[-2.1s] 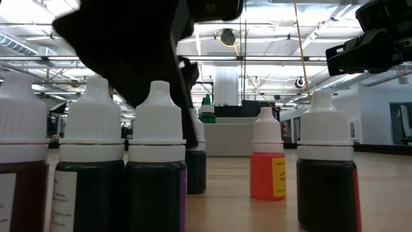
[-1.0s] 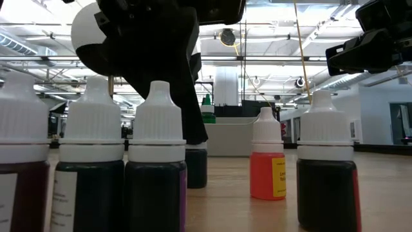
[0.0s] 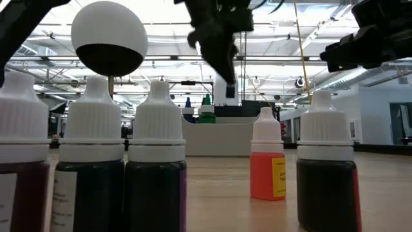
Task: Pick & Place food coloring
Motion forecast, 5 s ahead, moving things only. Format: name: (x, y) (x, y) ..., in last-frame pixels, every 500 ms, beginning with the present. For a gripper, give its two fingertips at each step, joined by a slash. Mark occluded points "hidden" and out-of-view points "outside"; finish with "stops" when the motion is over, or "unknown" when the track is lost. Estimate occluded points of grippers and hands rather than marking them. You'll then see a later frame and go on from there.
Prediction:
dark blue food coloring bottle: (230, 84) (233, 107) hidden hidden hidden hidden hidden hidden hidden hidden hidden
robot's left gripper: (237, 83)/(236, 83) (242, 107)/(240, 108) (240, 122)/(238, 123) (244, 127)/(243, 128) (244, 105)/(242, 106) (253, 100)/(250, 101) (247, 127)/(244, 128) (248, 127)/(244, 129) (248, 118)/(244, 122) (192, 49)/(192, 49) (176, 101)/(175, 102)
robot's right gripper: (324, 59)/(324, 59) (306, 45)/(306, 45) (305, 33)/(305, 33) (305, 37)/(305, 37) (305, 38)/(305, 38) (305, 36)/(305, 36) (305, 36)/(305, 36) (305, 37)/(305, 37) (305, 36)/(305, 36) (302, 43)/(302, 43) (258, 68)/(258, 68)

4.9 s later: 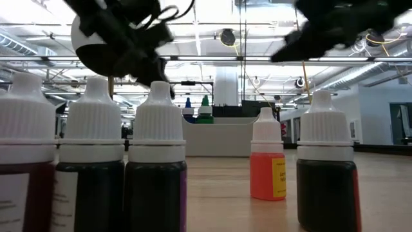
robot's left gripper: (178, 94)/(178, 95) (174, 107)/(174, 107) (178, 103)/(178, 103) (179, 102)/(178, 102) (179, 102)/(178, 102) (179, 101)/(179, 101) (189, 84)/(189, 84) (193, 51)/(192, 50) (182, 53)/(181, 52) (182, 58)/(181, 58) (183, 61)/(183, 60)
robot's right gripper: (273, 63)/(273, 63) (227, 107)/(226, 108) (221, 125)/(217, 123) (215, 124)/(213, 122) (215, 142)/(213, 137) (215, 107)/(213, 105) (244, 64)/(238, 67) (269, 31)/(246, 48) (318, 20)/(263, 39) (335, 57)/(263, 71) outside/(263, 30)

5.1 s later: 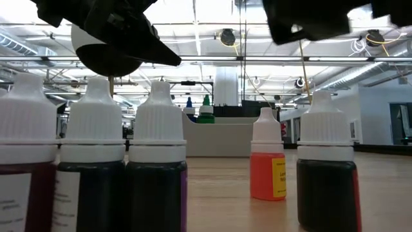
dark bottle with red label: (327, 166) (327, 166) (319, 166) (314, 166) (311, 159) (278, 63) (248, 41) (236, 93) (234, 114) (236, 119) (238, 121)
robot's left gripper: (183, 61)/(182, 60) (179, 68)/(178, 67) (178, 67)/(178, 66) (177, 68)/(177, 68) (177, 68)/(177, 68) (177, 69)/(177, 68) (176, 71)/(175, 71) (173, 76)/(172, 76) (175, 81)/(174, 82) (179, 88)/(178, 88) (179, 88)/(179, 89)
robot's right gripper: outside/(271, 16) (347, 106)/(265, 104) (325, 122)/(261, 121) (334, 166)/(266, 151) (323, 162)/(284, 155) (278, 19)/(263, 28) (250, 22)/(249, 23) (236, 93)/(236, 93) (232, 116)/(231, 116) (238, 122)/(238, 122) (236, 121)/(236, 120)

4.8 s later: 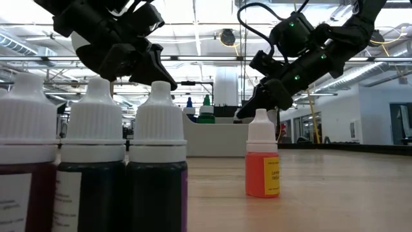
lemon yellow food coloring bottle: (262, 157) (262, 157) (262, 157) (262, 157) (270, 155) (273, 155) (274, 156) (274, 156) (274, 156) (274, 156) (282, 156)
robot's left gripper: (179, 88)/(179, 89) (179, 88)/(179, 89) (180, 87)/(180, 88) (180, 88)/(180, 88) (168, 94)/(168, 94) (165, 94)/(165, 94) stops
robot's right gripper: (237, 121)/(237, 120) (236, 121)/(236, 119) (231, 84)/(230, 84) (259, 54)/(247, 57) (245, 120)/(219, 113) (250, 119)/(221, 115) (287, 45)/(243, 60) (270, 87)/(235, 92) (288, 145)/(246, 139) (290, 155)/(247, 146) (273, 150)/(259, 148)

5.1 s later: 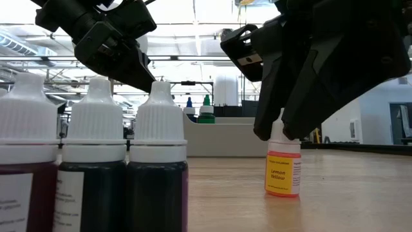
lemon yellow food coloring bottle: (284, 156) (238, 59) (236, 105) hidden hidden hidden hidden hidden hidden hidden hidden
robot's left gripper: (165, 94)/(164, 94) (165, 94)/(164, 94) (165, 95)/(164, 95) (165, 96)/(164, 97) (170, 101)/(169, 101) (170, 101)/(169, 102) (170, 101)/(170, 101) (170, 101)/(170, 101) (175, 95)/(175, 95) (171, 78)/(171, 77) outside
robot's right gripper: (273, 151)/(262, 149) (234, 59)/(230, 59) (232, 101)/(231, 100) (236, 109)/(235, 108) (238, 129)/(237, 128) (238, 135)/(237, 134) (238, 136)/(236, 134) (237, 102)/(235, 101) (289, 54)/(289, 54) (329, 44)/(328, 44) (334, 33)/(334, 33)

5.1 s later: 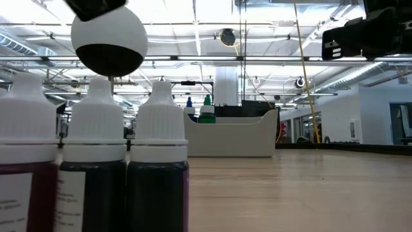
dark bottle with purple label: (157, 166) (157, 166) (157, 166) (157, 166) (157, 166) (154, 166) (156, 165) (154, 164) (208, 158) (266, 155) (283, 164)
robot's left gripper: (96, 6)/(95, 4) (212, 6)/outside (196, 60)/outside (191, 133)/(147, 73) (188, 131)/(152, 86) (186, 125)/(166, 104) (188, 112)/(185, 109) (190, 110)/(189, 110) (254, 15)/(254, 15) (255, 60)/(255, 60) (237, 71)/(234, 64)
robot's right gripper: (334, 34)/(334, 34) (337, 50)/(337, 50) (337, 46)/(337, 46) (336, 47)/(336, 47) (336, 46)/(336, 46) (336, 47)/(336, 47) (336, 47)/(336, 47) (336, 47)/(336, 47) (336, 47)/(336, 47) (337, 48)/(337, 48) (338, 54)/(338, 54)

